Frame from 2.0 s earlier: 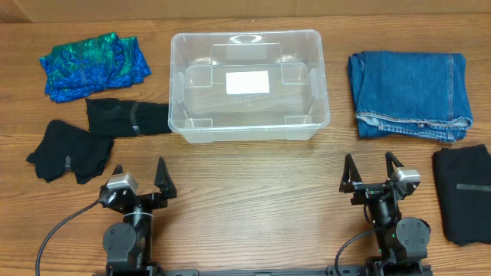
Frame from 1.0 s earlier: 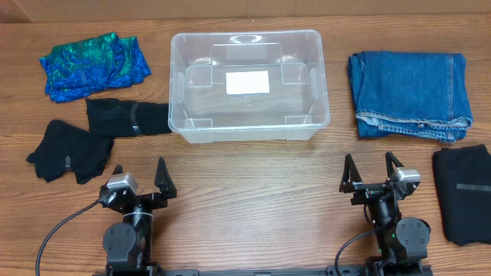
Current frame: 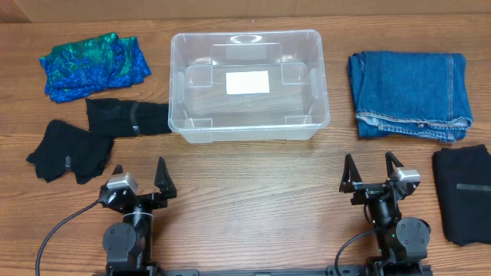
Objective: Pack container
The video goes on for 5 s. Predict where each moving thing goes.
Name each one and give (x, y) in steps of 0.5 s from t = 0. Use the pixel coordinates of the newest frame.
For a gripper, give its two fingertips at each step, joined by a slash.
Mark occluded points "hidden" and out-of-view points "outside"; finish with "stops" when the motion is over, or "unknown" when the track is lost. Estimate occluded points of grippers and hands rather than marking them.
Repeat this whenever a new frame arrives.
blue-green sequin cloth: (94, 67) (94, 67) (94, 67) (94, 67) (94, 67) (96, 64) (104, 53) (119, 42) (166, 43) (213, 44) (220, 50)
robot's left gripper: (122, 167)/(160, 160) (128, 157)/(169, 157) (114, 70)/(159, 71) (62, 60)/(104, 50) (112, 74)/(145, 73) (113, 77)/(136, 77) (114, 63)/(115, 63) outside outside (229, 27)/(229, 28) (237, 31)/(237, 32)

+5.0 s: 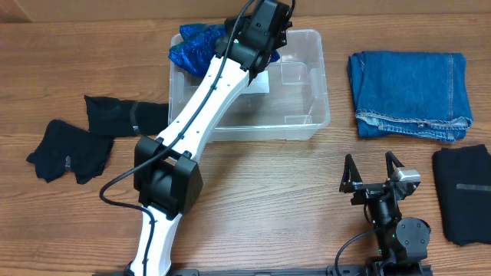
blue-green sequin cloth: (220, 50) (228, 61) (239, 97) stops
narrow black banded garment: (129, 117) (129, 117) (129, 117) (129, 117) (129, 117) (129, 117) (129, 117) (129, 117) (129, 70) (234, 53) (283, 72)
robot's left gripper: (237, 31)/(237, 32) (249, 22)/(257, 47) (234, 25)/(246, 34) (224, 65)/(242, 73) (224, 78)/(241, 84) (103, 80)/(151, 75) (106, 126)/(139, 112) (124, 122)/(143, 116) (132, 80)/(133, 79) (223, 24)/(224, 25) (288, 67)/(288, 68)

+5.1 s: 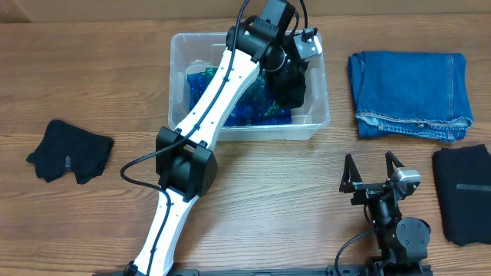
narrow black banded garment: (288, 77) (290, 87) (290, 87) (290, 87) (290, 87) (290, 87) (290, 87) (290, 87) (290, 87) hidden hidden
small black folded garment: (71, 151) (71, 151) (71, 151) (71, 151) (77, 144) (120, 93) (218, 46) (291, 71) (291, 86) stops
robot's left gripper: (291, 67)/(291, 68) (279, 61)/(297, 90) (87, 71)/(130, 62) (77, 141)/(113, 127) (100, 151)/(102, 150) (101, 70)/(101, 70) (268, 16)/(268, 17) (285, 51)/(285, 52) (294, 56)/(305, 94) (283, 35)/(304, 63) (282, 62)/(304, 89)

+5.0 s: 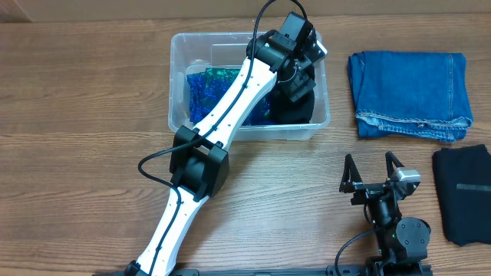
large black banded garment: (466, 195) (466, 195) (466, 195) (466, 195) (466, 195) (466, 195) (466, 195) (465, 192) (453, 147) (392, 81) (247, 71)
robot's left gripper: (284, 64)/(305, 90) (167, 17)/(212, 25) (101, 48)/(142, 35) stops
robot's right gripper: (349, 156)/(389, 153) (350, 155)/(390, 153) (349, 158)/(387, 154) (386, 126)/(422, 146) (477, 166)/(483, 207) (484, 190)/(484, 230) (470, 211)/(474, 251) (466, 219)/(466, 223) (480, 166)/(481, 168) (395, 53)/(397, 53) (251, 68)/(253, 67)

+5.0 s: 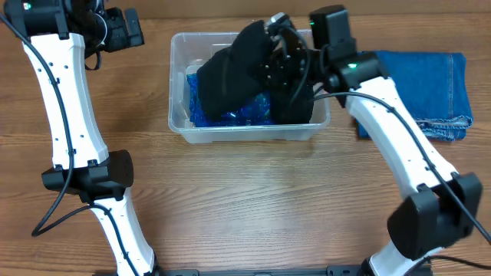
large black banded garment: (237, 71) (228, 81) (231, 91) stops
folded blue jeans: (410, 95) (410, 95) (410, 95) (410, 95) (410, 95) (410, 95) (412, 88) (415, 77) (418, 66) (358, 49) (270, 47)
robot's right gripper: (248, 68)/(249, 67) (227, 70)/(228, 69) (267, 70)/(283, 66) (265, 83)/(265, 83) (277, 51)/(303, 46) (424, 80)/(444, 114) (404, 110)/(413, 138) (403, 117)/(404, 118) (428, 78)/(430, 80) (357, 33)/(359, 36) (255, 37)/(257, 39)

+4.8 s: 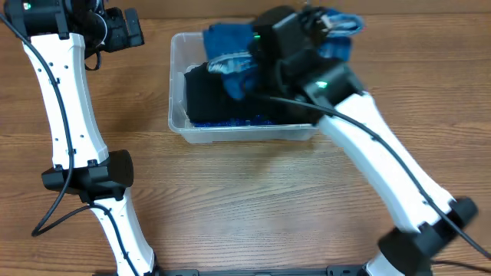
folded blue jeans: (278, 48) (257, 46) (249, 55) (248, 70) (248, 79) stops
robot's right gripper: (268, 39)/(270, 41) (248, 38)/(250, 40) (217, 50)/(238, 67) (217, 76)/(243, 89) (215, 23)/(215, 23) (205, 64)/(205, 64) (254, 20)/(254, 20) (267, 48)/(267, 48) (270, 7)/(315, 1) (349, 37)/(412, 28) (415, 107)/(480, 108)

